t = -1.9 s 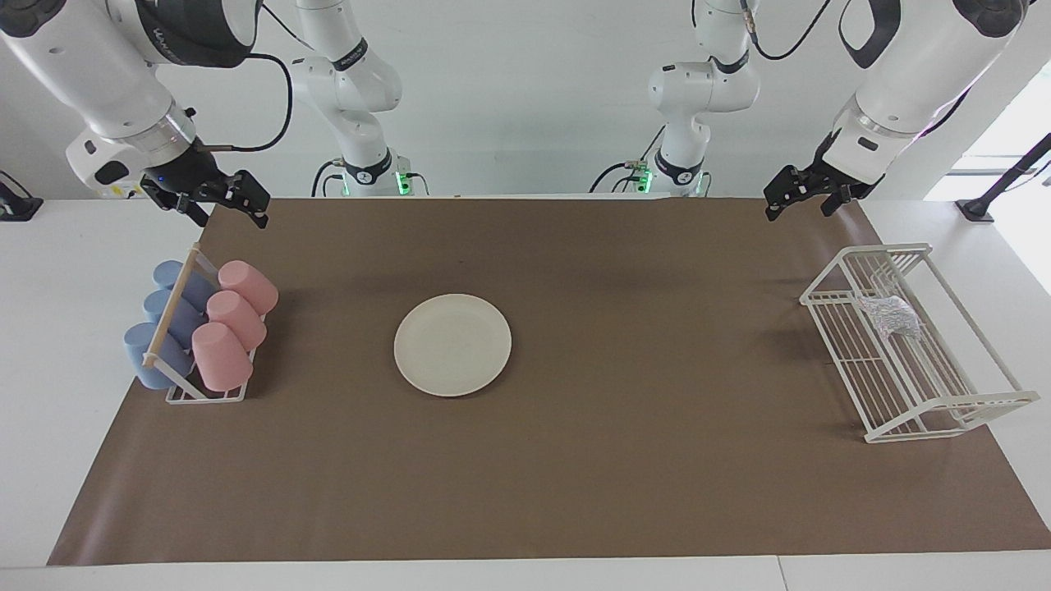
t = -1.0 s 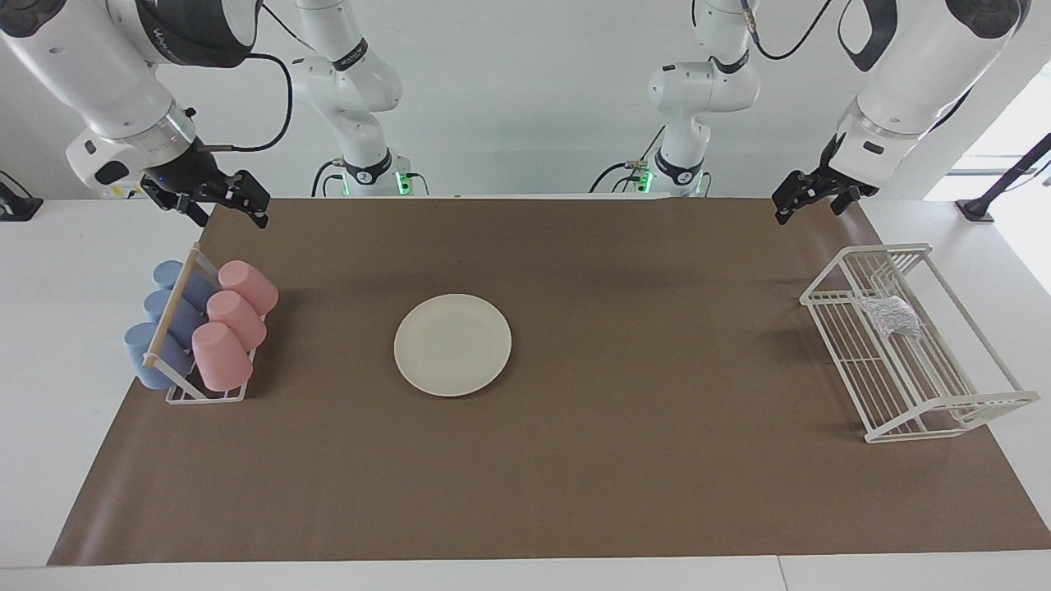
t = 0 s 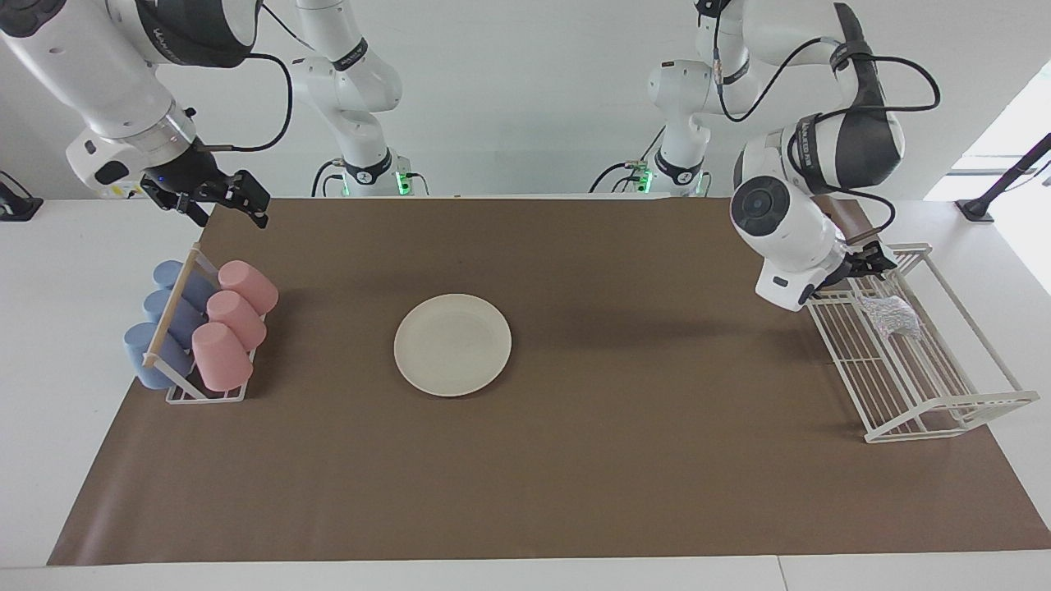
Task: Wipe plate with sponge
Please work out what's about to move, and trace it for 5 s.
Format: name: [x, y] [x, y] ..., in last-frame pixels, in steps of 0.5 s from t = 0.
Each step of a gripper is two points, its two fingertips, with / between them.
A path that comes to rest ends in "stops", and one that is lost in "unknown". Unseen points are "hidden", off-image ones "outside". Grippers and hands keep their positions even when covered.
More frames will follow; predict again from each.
silver mesh sponge: [890, 315] [890, 315] [890, 315] [890, 315] [890, 315] [890, 315] [892, 316] [880, 310] [807, 254] [734, 199] [671, 182]
robot's left gripper: [823, 298]/[880, 281] [846, 326]/[903, 311] [857, 335]/[915, 321] [860, 338]/[917, 324] [867, 332]/[916, 319] [867, 332]/[913, 321] [885, 329]/[893, 327] [874, 319]/[878, 318] [797, 262]/[800, 261] [754, 209]/[755, 209] [693, 189]/[694, 191]
robot's right gripper: [206, 222]/[262, 224] [206, 222]/[262, 224] [206, 222]/[262, 224] [206, 222]/[262, 224] [206, 222]/[262, 224] [206, 222]/[262, 224] [206, 222]/[262, 224] [206, 222]/[262, 224] [190, 220]/[245, 224] [192, 224]/[244, 234] [265, 209]/[304, 235]

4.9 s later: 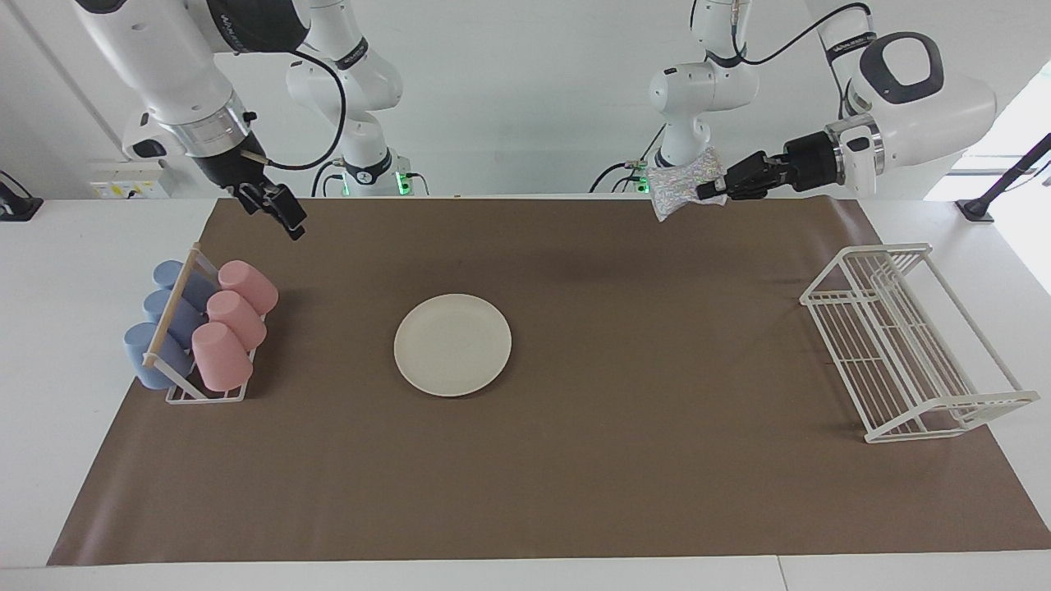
silver mesh sponge: [683, 184] [614, 172] [588, 164] [575, 163] [566, 160] stops
robot's left gripper: [704, 194]/[704, 195] [627, 179]/[627, 181] [601, 172]/[601, 175] [586, 172]/[586, 174] [576, 166]/[575, 168] stops
robot's right gripper: [252, 213]/[294, 236] [341, 184]/[363, 220] [415, 158]/[429, 196] [473, 122]/[490, 157] [487, 125]/[501, 159] [517, 132]/[527, 163] [537, 125]/[545, 159] [541, 133]/[547, 166] [541, 137]/[550, 168] [541, 142]/[549, 173] [544, 155]/[550, 178]

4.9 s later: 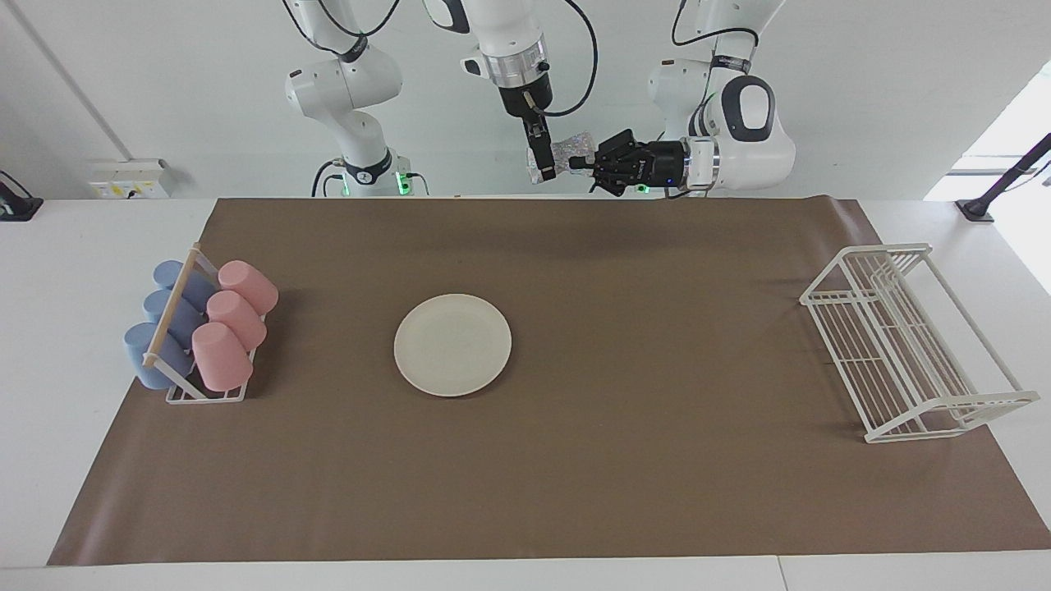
silver mesh sponge: [560, 158] [559, 159] [557, 160] [536, 175] [478, 224] [478, 293] [477, 319] [445, 333] [463, 328] [465, 328] [442, 334]
robot's left gripper: [572, 163]/[571, 165] [572, 163]/[572, 166] [576, 150]/[573, 170] [584, 142]/[578, 178] [581, 163]/[585, 196] [586, 176]/[603, 205] [619, 197]/[646, 220] [670, 218]/[703, 233] [685, 227]/[722, 234] stops
robot's right gripper: [542, 151]/[550, 179] [547, 165]/[550, 174] [546, 171]/[546, 173] [534, 177]/[534, 179] [462, 232]/[463, 234] [467, 311]/[467, 312] [466, 330]/[467, 332] [432, 346]/[433, 348] [439, 344]/[440, 346] [464, 334]/[465, 336] [415, 352]/[416, 354]

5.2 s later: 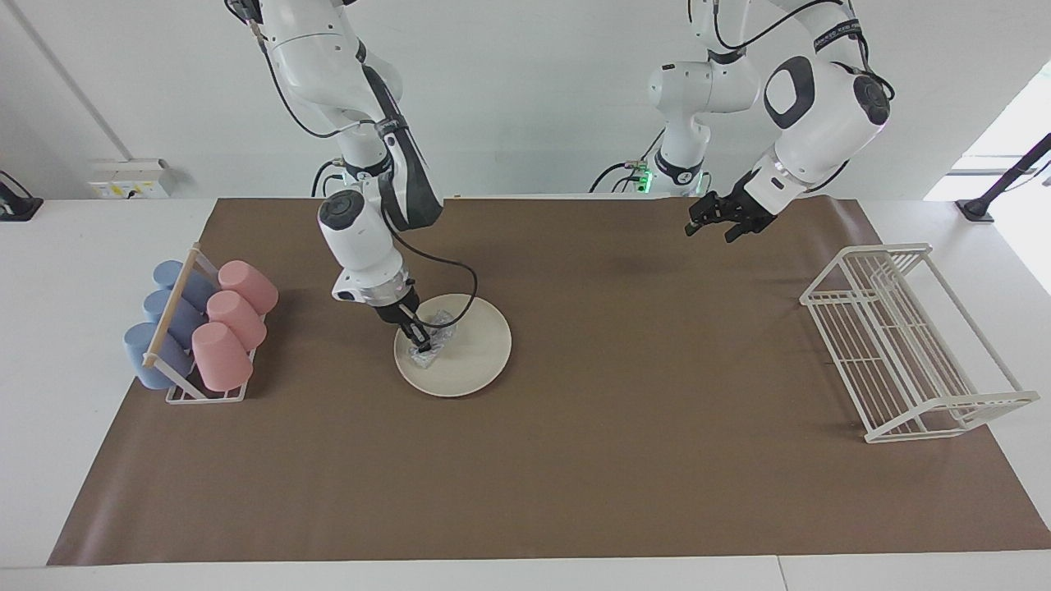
silver mesh sponge: [432, 337] [483, 319] [484, 298] [488, 229] [506, 192] [533, 167] [532, 168] [530, 169] [530, 169] [527, 169] [539, 180]
robot's left gripper: [689, 233]/[725, 239] [693, 235]/[730, 241] [695, 237]/[731, 241] [671, 234]/[705, 238] [632, 207]/[649, 224] [581, 173]/[593, 202] [565, 152]/[575, 186] [550, 160]/[559, 183] [544, 171]/[545, 173] [545, 171]/[546, 173] [561, 186]/[562, 188]
robot's right gripper: [421, 350]/[422, 352] [473, 330]/[474, 332] [473, 319]/[474, 321] [473, 242]/[474, 244] [493, 199]/[494, 201] [519, 175]/[519, 177] [516, 177]/[517, 179] [515, 178]/[516, 180] [514, 179]/[515, 181] [497, 173]/[510, 194] [389, 204]/[429, 225]

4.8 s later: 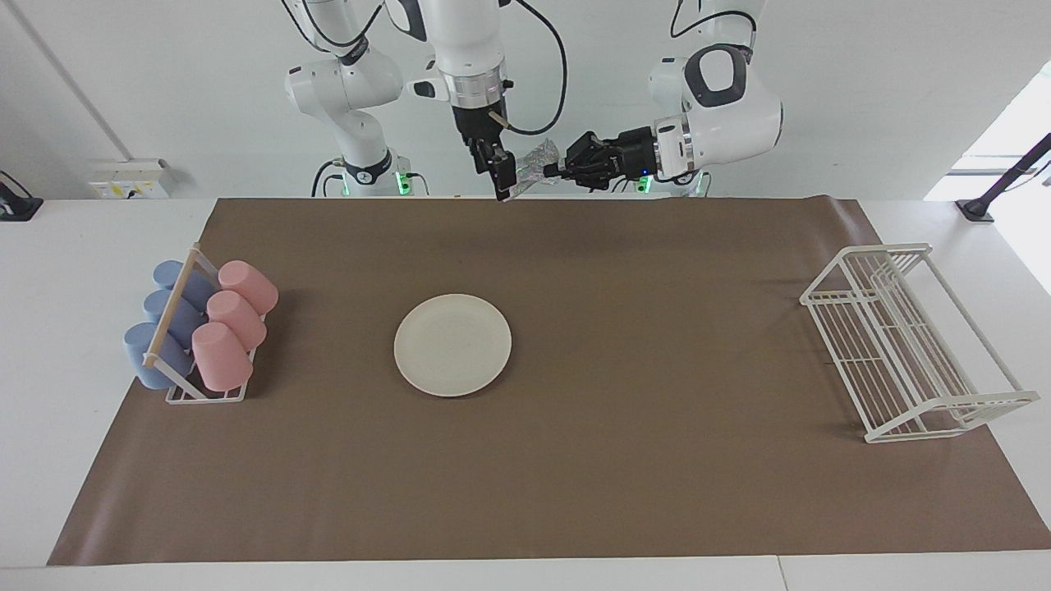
silver mesh sponge: [529, 169] [562, 202] [597, 222] [648, 225] [703, 220] [777, 228] [847, 252] [916, 284] [904, 308] [896, 309] [892, 308]
robot's left gripper: [553, 178]/[553, 180] [580, 204]/[581, 206] [607, 221]/[609, 221] [653, 222]/[655, 221] [703, 219]/[706, 218] [757, 227]/[760, 226] [836, 247]/[839, 245] [902, 287]/[905, 286] [884, 312]/[888, 311] [873, 314]/[876, 313] [868, 316]/[879, 312]
robot's right gripper: [426, 191]/[461, 216] [328, 224]/[378, 234] [319, 225]/[375, 223] [297, 233]/[354, 225] [257, 234]/[318, 228] [232, 226]/[292, 222] [205, 232]/[264, 231] stops

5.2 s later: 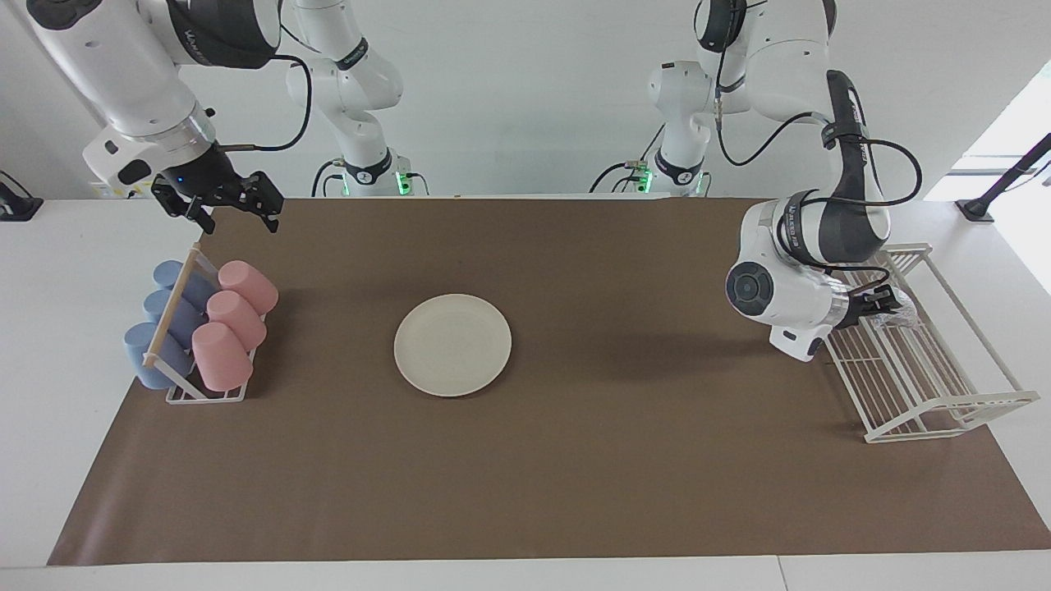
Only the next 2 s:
robot's left gripper: [860, 319]/[892, 308] [849, 317]/[904, 299] [825, 281]/[883, 263] [806, 224]/[857, 212] [787, 212]/[835, 205]

